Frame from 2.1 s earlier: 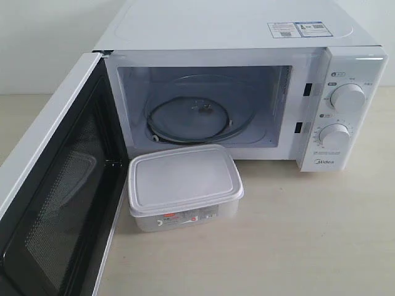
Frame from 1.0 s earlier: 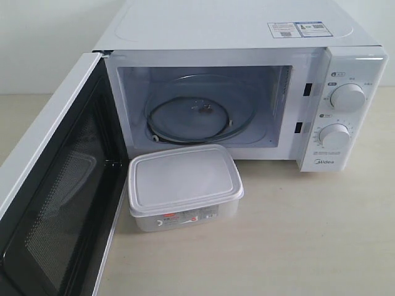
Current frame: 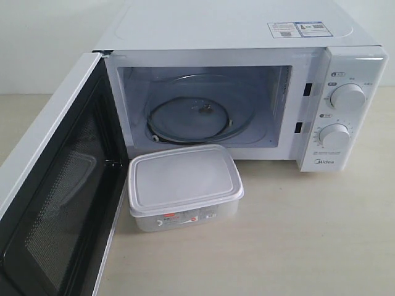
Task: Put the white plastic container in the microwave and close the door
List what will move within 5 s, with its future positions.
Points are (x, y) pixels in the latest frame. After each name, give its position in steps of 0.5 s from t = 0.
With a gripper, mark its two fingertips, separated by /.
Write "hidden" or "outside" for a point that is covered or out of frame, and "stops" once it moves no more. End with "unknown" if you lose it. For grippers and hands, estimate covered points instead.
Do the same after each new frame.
white plastic container: (185, 187) (185, 187) (185, 187) (185, 187) (185, 187) (185, 187) (185, 187) (185, 187) (184, 188) (185, 193) (189, 202)
robot's right gripper: outside outside outside outside (327, 93)/(328, 93) (283, 157)/(283, 157) (235, 179)/(235, 179) (238, 173)/(238, 173) (230, 179)/(247, 186) (231, 182)/(236, 184) (245, 194)/(249, 195)

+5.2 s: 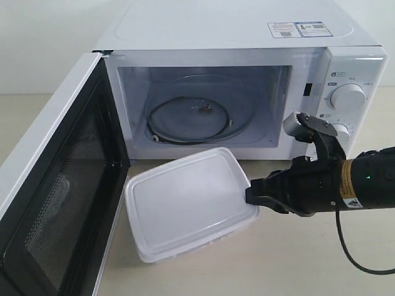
white plastic container: (191, 205) (197, 223) (200, 232) (199, 230) (199, 230) (199, 230) (192, 223) (188, 219) stops
robot's right gripper: (247, 196)/(251, 197) (263, 223)/(268, 222) (257, 207)/(261, 206) (262, 198)/(277, 194) (281, 233)/(281, 233) (270, 243)/(270, 243) (250, 199)/(250, 199) (257, 217)/(257, 217) (243, 230)/(243, 230) (238, 215)/(254, 230) (225, 216)/(244, 231)

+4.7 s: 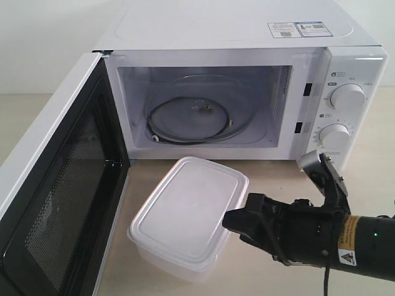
white plastic container: (188, 219) (188, 219) (178, 220) (171, 217) (185, 180) (194, 139) (189, 117) (187, 104) (196, 104) (186, 99) (194, 104)
robot's right gripper: (224, 219)/(242, 234) (219, 213)/(238, 228) (219, 216)/(223, 220) (213, 212)/(216, 215) (220, 184)/(223, 187) (233, 156)/(235, 160) (209, 117)/(211, 122) (203, 107)/(205, 111) (212, 112)/(213, 117) (199, 100)/(201, 105) (210, 91)/(216, 113)

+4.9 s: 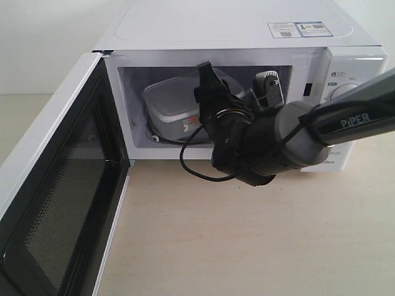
robot's right gripper: (206, 88)/(215, 114) (215, 102)/(215, 102) (171, 148)/(171, 148) (166, 139)/(166, 139) (164, 116)/(164, 116) (169, 123)/(169, 123) (231, 155)/(231, 155) (240, 151)/(241, 151) (242, 144)/(242, 144) outside outside

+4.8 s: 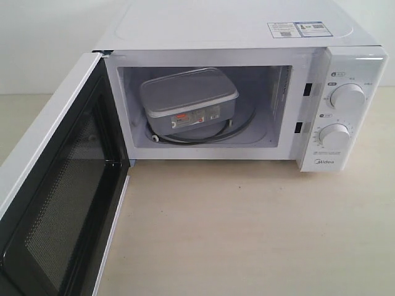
microwave door: (62, 199) (62, 199) (62, 199) (62, 199) (62, 199) (61, 198) (60, 198) (59, 198) (58, 197) (69, 199) (90, 203)
robot's left gripper: outside outside outside outside outside outside outside outside outside outside (74, 169)/(76, 170)

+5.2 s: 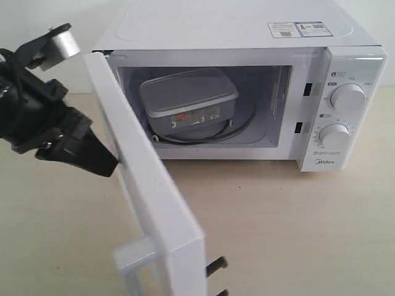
microwave door: (152, 199) (210, 154) (211, 120) (211, 116) stops
robot's left gripper: (125, 172)/(126, 172) (156, 106)/(158, 106) (160, 102)/(162, 103) (162, 90)/(164, 90) (167, 93)/(169, 93) (131, 94)/(133, 94) (59, 80)/(61, 82) (49, 87)/(51, 89) stops
robot's right gripper: outside outside outside outside outside outside outside outside outside outside (243, 96)/(244, 96)

